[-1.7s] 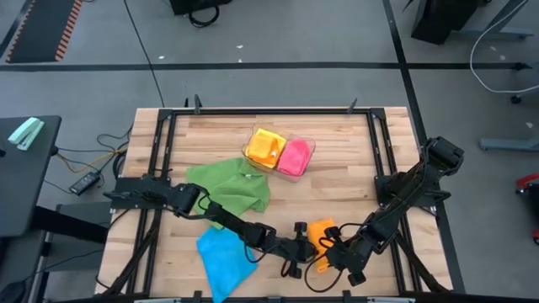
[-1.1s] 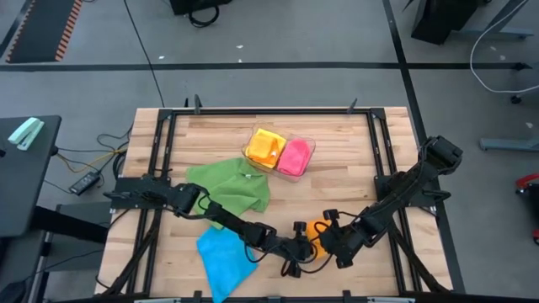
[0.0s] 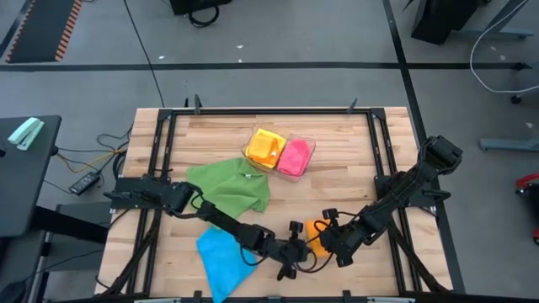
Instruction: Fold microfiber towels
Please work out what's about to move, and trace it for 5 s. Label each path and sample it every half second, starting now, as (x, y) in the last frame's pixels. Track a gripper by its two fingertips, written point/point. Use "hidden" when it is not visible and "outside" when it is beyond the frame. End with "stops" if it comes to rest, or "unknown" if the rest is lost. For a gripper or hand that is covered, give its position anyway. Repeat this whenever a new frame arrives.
robot's right gripper: (322, 242)/(321, 241) (323, 243)/(323, 243) (322, 240)/(322, 239) (317, 225)/(317, 224) (315, 225)/(314, 222) (317, 225)/(313, 215) (327, 246)/(322, 235) (320, 245)/(316, 235) (316, 223)/(314, 214) (318, 222)/(317, 212) (320, 221)/(318, 212)

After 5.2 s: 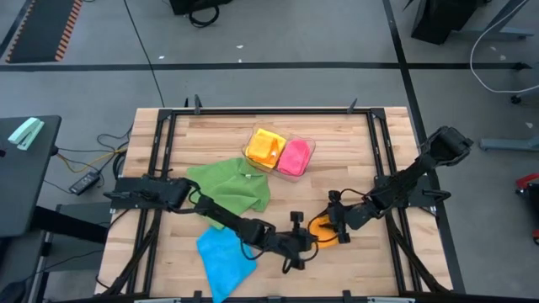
robot's right gripper: (319, 225)/(317, 215) (319, 225)/(317, 216) (322, 228)/(319, 218) (324, 236)/(321, 226) (324, 238)/(321, 223) (324, 242)/(320, 223) (322, 235)/(320, 218) (323, 238)/(319, 220) (325, 243)/(321, 225) (330, 248)/(324, 230) (326, 235)/(322, 217)

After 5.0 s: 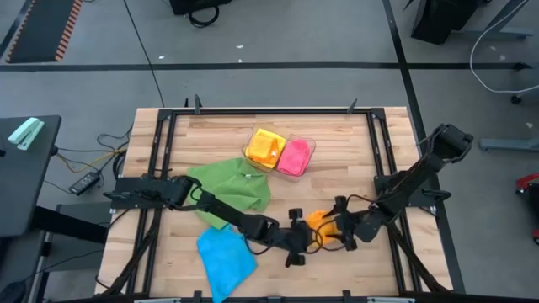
robot's left gripper: (315, 230)/(316, 240) (310, 235)/(308, 246) (310, 221)/(305, 233) (312, 215)/(306, 225) (310, 217)/(308, 222) (310, 222)/(310, 224) (314, 223)/(314, 225) (315, 224)/(315, 226) (315, 225)/(314, 232) (320, 212)/(320, 228) (323, 208)/(325, 221)
robot's right gripper: (326, 235)/(322, 217) (321, 228)/(320, 210) (321, 228)/(320, 211) (321, 229)/(320, 212) (321, 230)/(320, 213) (321, 233)/(318, 217) (321, 238)/(318, 222) (320, 226)/(319, 211) (321, 220)/(321, 216) stops

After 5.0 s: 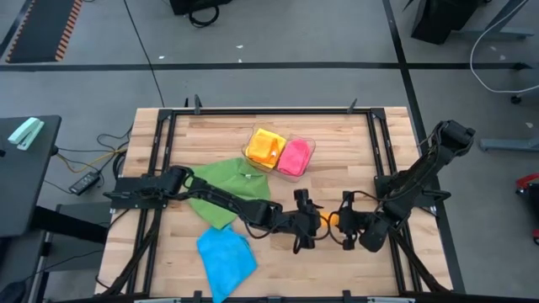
orange microfiber towel: (327, 221) (327, 224) (318, 200) (305, 161) (298, 141) (300, 147) (300, 151) (294, 153) (294, 150) (296, 153) (300, 157)
robot's left gripper: (323, 208)/(325, 221) (324, 217)/(324, 222) (313, 201)/(313, 204) (299, 160)/(299, 163) (286, 132)/(286, 134) (293, 144)/(293, 147) (297, 146)/(296, 148) (290, 151)/(289, 153) (294, 150)/(292, 152) (299, 155)/(297, 156) (297, 156)/(295, 157)
robot's right gripper: (324, 220)/(324, 217) (323, 226)/(323, 219) (333, 219)/(332, 207) (338, 214)/(337, 201) stops

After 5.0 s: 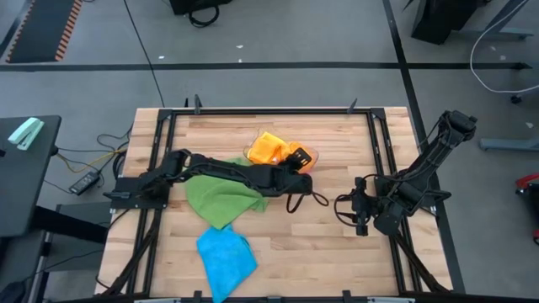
orange microfiber towel: (300, 157) (291, 159) (292, 161) (293, 162) (293, 163) (293, 165) (292, 165) (291, 165) (291, 164) (292, 162) (295, 154)
folded pink towel: (296, 167) (296, 167) (296, 167) (296, 167) (296, 167) (296, 167) (296, 167) (296, 167) (296, 167) (296, 166) (299, 156)
robot's left gripper: (297, 156)/(295, 157) (292, 159)/(290, 161) (294, 162)/(289, 170) (290, 167)/(286, 177) (289, 166)/(287, 176) (288, 159)/(289, 166) (288, 163)/(288, 169) (292, 159)/(293, 164) (291, 159)/(291, 163) (288, 168)/(289, 171) (275, 187)/(275, 189)

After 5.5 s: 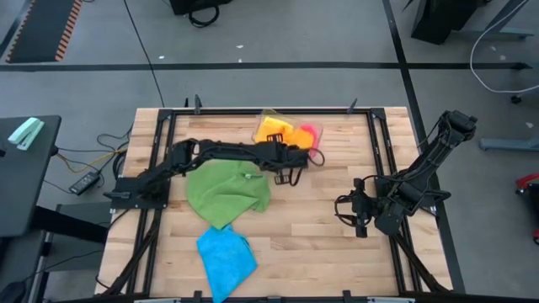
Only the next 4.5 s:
green microfiber towel: (227, 189) (227, 189) (227, 189) (243, 191) (258, 193) (276, 198) (279, 199) (282, 203) (285, 205) (286, 207)
robot's left gripper: (281, 156)/(281, 157) (267, 187)/(267, 187) (256, 191)/(255, 202) (258, 198)/(258, 198) (292, 197)/(292, 198) (303, 196)/(303, 197) (311, 197)/(311, 198) (306, 197)/(306, 198) (304, 202)/(304, 203) (303, 204)/(303, 206)
robot's right gripper: (335, 214)/(334, 202) (334, 213)/(334, 201) (334, 213)/(334, 201) (334, 213)/(334, 201) (334, 213)/(334, 201) (319, 223)/(318, 210) (311, 219)/(311, 207) (313, 228)/(312, 216) (324, 241)/(322, 227) (336, 244)/(331, 229)

